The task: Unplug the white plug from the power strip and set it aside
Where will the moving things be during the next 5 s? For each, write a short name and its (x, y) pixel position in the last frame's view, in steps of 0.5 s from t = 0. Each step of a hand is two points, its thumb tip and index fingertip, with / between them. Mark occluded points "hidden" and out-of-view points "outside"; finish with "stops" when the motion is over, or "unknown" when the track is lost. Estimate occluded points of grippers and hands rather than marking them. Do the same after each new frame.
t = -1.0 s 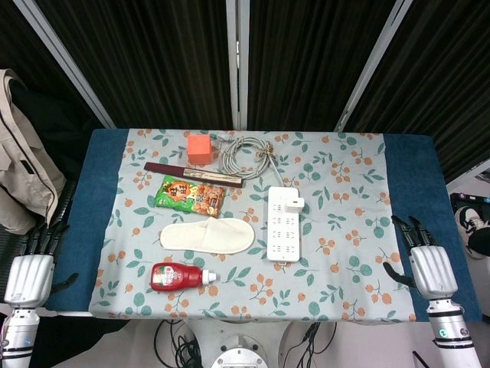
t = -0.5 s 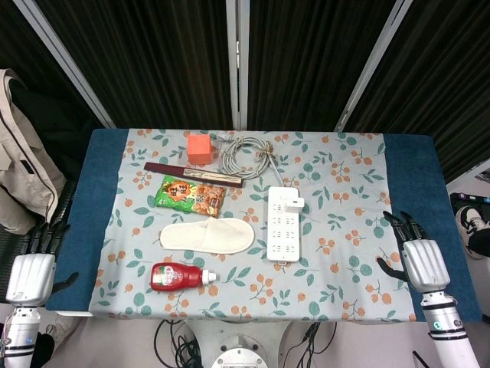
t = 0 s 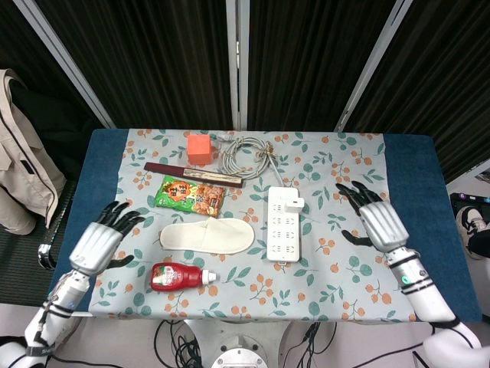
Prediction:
white plug: (295, 205) (295, 205) (295, 205) hidden (296, 204) (299, 203) (302, 203) (305, 204) (307, 203) (318, 206) (336, 219)
left robot hand: (133, 257)/(144, 219) (217, 267)/(241, 242) (250, 274)/(279, 252) (256, 274)/(285, 253) (257, 273)/(286, 250) (257, 272)/(284, 249) (256, 270)/(283, 247) (256, 269)/(283, 246) (257, 268)/(283, 245) (250, 259)/(275, 234) (209, 234)/(223, 200)
right robot hand: (343, 232)/(336, 185) (304, 219)/(290, 177) (293, 217)/(276, 181) (291, 217)/(277, 193) (291, 213)/(283, 201) (293, 212)/(286, 202) (295, 211)/(290, 202) (298, 211)/(293, 202) (300, 210)/(295, 201) (311, 213)/(306, 203) (332, 224)/(326, 203)

